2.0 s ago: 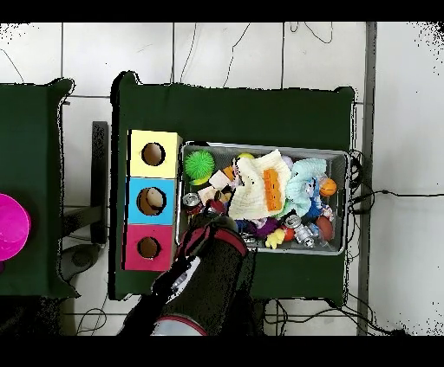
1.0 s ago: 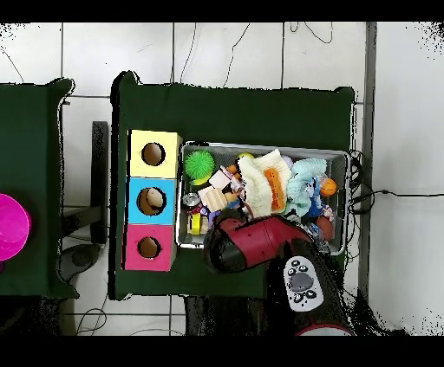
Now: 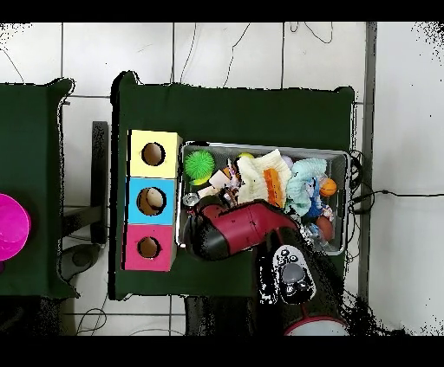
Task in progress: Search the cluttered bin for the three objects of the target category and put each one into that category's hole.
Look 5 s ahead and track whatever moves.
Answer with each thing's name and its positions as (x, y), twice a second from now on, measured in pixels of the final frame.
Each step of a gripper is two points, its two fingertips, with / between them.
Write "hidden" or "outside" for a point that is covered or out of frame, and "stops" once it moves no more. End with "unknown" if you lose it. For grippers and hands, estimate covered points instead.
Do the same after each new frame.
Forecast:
polka-dot cloth: (231, 179) (232, 178) (235, 177) (236, 177) (237, 183) (238, 183) (241, 185) (240, 184) (239, 182) (236, 182) (234, 186)
cream knitted cloth: (263, 183) (264, 182) (264, 181) (264, 181) (264, 180) (264, 180) (263, 180) (262, 180) (261, 178) (259, 176) (257, 175)
gripper: (212, 195)/(224, 188) (217, 186)/(229, 180) (223, 175)/(235, 168) (227, 176)/(239, 169) (234, 191)/(245, 184) (236, 191)/(245, 186) (242, 188)/(242, 188) (242, 188)/(242, 188) (240, 192)/(240, 192) (236, 188)/(236, 188) (238, 194)/(238, 194)

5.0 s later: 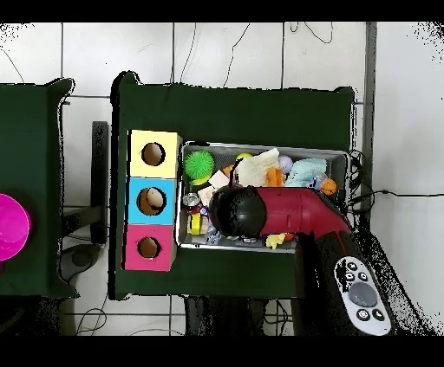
polka-dot cloth: (234, 186) (225, 193) (216, 204) (216, 219) (215, 222) (212, 219) (211, 222) (210, 222) (205, 221) stops
cream knitted cloth: (257, 175) (251, 176) (243, 180) (243, 182) stops
gripper: (238, 194)/(238, 194) (232, 199)/(232, 199) (224, 198)/(231, 197) (217, 199)/(232, 196) (218, 198)/(232, 195) (221, 203)/(234, 197) (218, 224)/(231, 218) (216, 233)/(228, 227) (203, 235)/(215, 229) (210, 220)/(212, 220) (210, 220)/(210, 220)

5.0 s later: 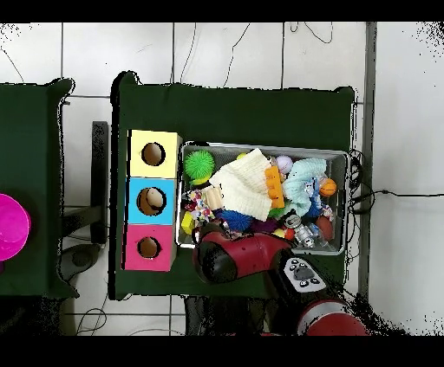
polka-dot cloth: (205, 217) (202, 220) (195, 223) (182, 226) (165, 228) (150, 228) (147, 224) stops
gripper: (210, 220)/(210, 220) (210, 228)/(210, 228) (205, 241)/(205, 241) (194, 237)/(194, 237) (175, 243)/(175, 243) (157, 247)/(157, 247) (154, 234)/(154, 234) stops

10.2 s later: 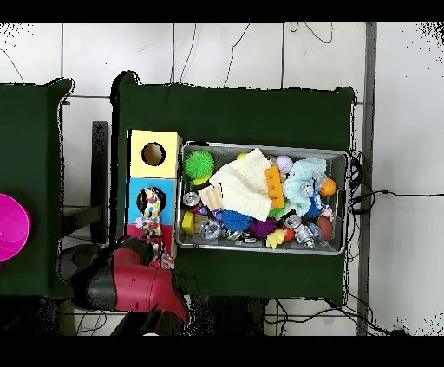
polka-dot cloth: (153, 226) (153, 226) (153, 226) (153, 234) (151, 247) (148, 245) (143, 234) (142, 213) (150, 184) (149, 159) (146, 148)
gripper: (156, 233)/(156, 233) (156, 234)/(156, 234) (156, 234)/(156, 234) (153, 244)/(153, 244) (151, 254)/(151, 254) (151, 254)/(151, 254) (146, 249)/(146, 249) (146, 226)/(146, 226) (156, 200)/(156, 200) (156, 172)/(156, 172) (151, 159)/(151, 159)

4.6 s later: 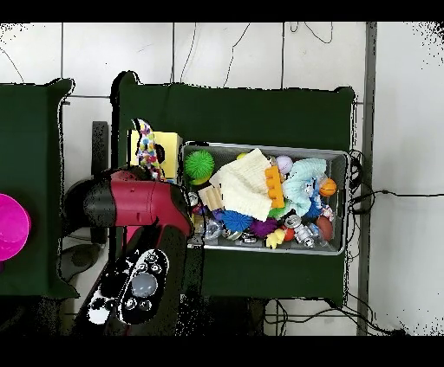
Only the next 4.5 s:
polka-dot cloth: (148, 154) (146, 147) (146, 144) (146, 143) (150, 146) (155, 153) stops
gripper: (154, 168)/(154, 168) (151, 157)/(151, 157) (150, 150)/(150, 150) (151, 149)/(151, 149) (154, 146)/(154, 146) (158, 149)/(158, 149) (156, 150)/(164, 150) (157, 151)/(165, 150) (158, 154)/(163, 154) (161, 157)/(161, 157)

